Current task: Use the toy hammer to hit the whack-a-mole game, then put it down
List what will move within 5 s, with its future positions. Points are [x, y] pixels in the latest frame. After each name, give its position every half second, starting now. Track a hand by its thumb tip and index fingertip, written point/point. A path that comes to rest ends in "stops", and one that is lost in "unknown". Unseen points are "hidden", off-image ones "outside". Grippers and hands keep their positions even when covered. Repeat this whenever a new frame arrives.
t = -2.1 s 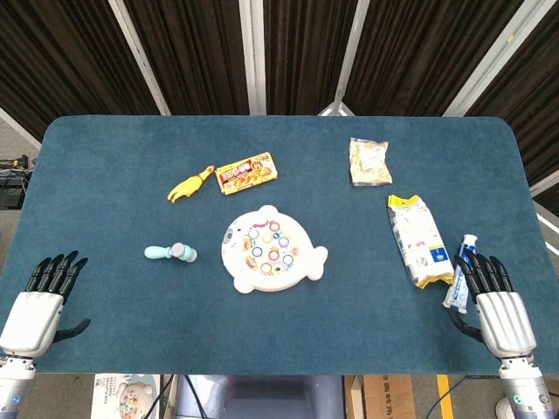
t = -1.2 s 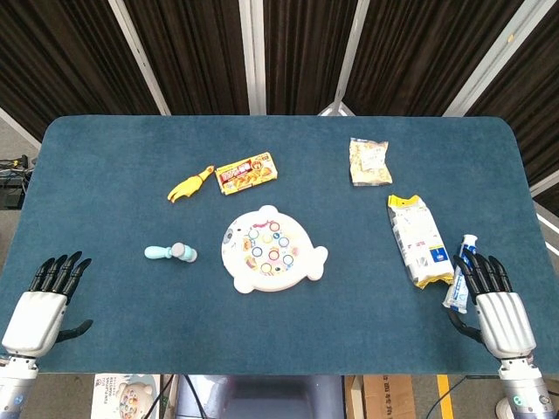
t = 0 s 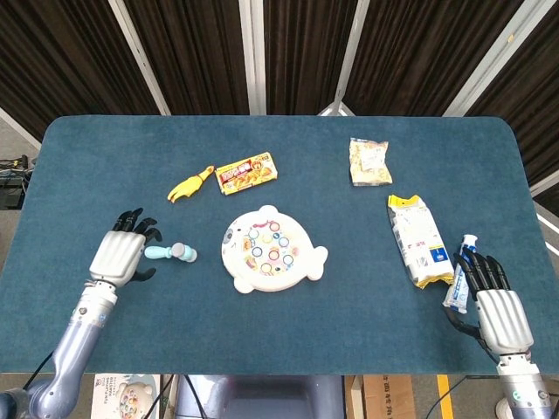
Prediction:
light blue toy hammer: [172, 252] [172, 252] [172, 252] [172, 252] [172, 252] [173, 251] [177, 249] [186, 243] [210, 226] [237, 218] [240, 223]
left robot hand: [155, 270]/[161, 238] [164, 264]/[169, 240] [168, 261]/[173, 242] [171, 260]/[176, 242] [174, 260]/[178, 242] [175, 259]/[179, 242] [179, 256]/[182, 241] [187, 252]/[191, 235] [210, 236]/[216, 217] [237, 228]/[243, 209] [240, 233]/[247, 216]

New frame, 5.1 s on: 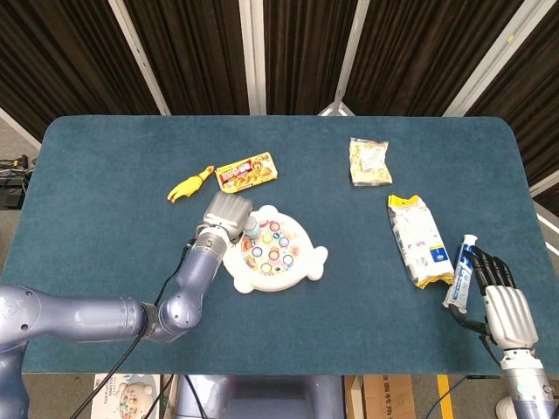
light blue toy hammer: [241, 224] [239, 225] [239, 226] [246, 223] [253, 227] [252, 228] [253, 228] [253, 227] [246, 222] [214, 227] [171, 245]
left robot hand: [240, 234]/[247, 217] [238, 235]/[245, 217] [238, 236]/[245, 219] [246, 234]/[254, 215] [252, 237]/[260, 219] [252, 237]/[259, 220] [252, 238]/[260, 221] [252, 237]/[260, 220] [245, 233]/[253, 214] [214, 238]/[220, 218] [172, 256]/[179, 235]

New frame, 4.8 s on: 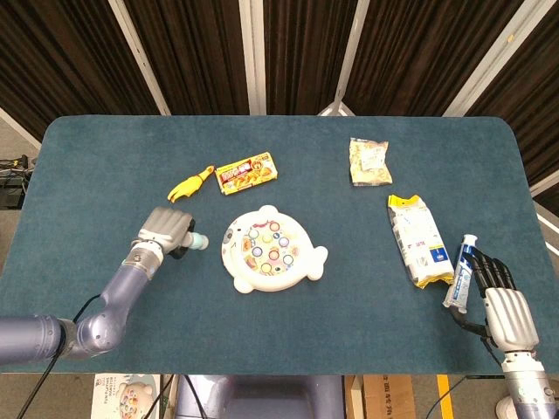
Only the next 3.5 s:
light blue toy hammer: [183, 239] [152, 255] stops
left robot hand: [184, 250]/[191, 229] [155, 264]/[162, 245] [155, 264]/[162, 245] [154, 265]/[160, 245] [145, 270]/[150, 244] [126, 284]/[128, 244] [108, 299]/[107, 244] [97, 308]/[94, 244]
right robot hand: [452, 306]/[463, 253] [451, 307]/[462, 254] [451, 307]/[462, 254] [451, 307]/[462, 254] [451, 308]/[461, 256] [450, 311]/[458, 258] [449, 314]/[455, 260] [449, 316]/[453, 262]

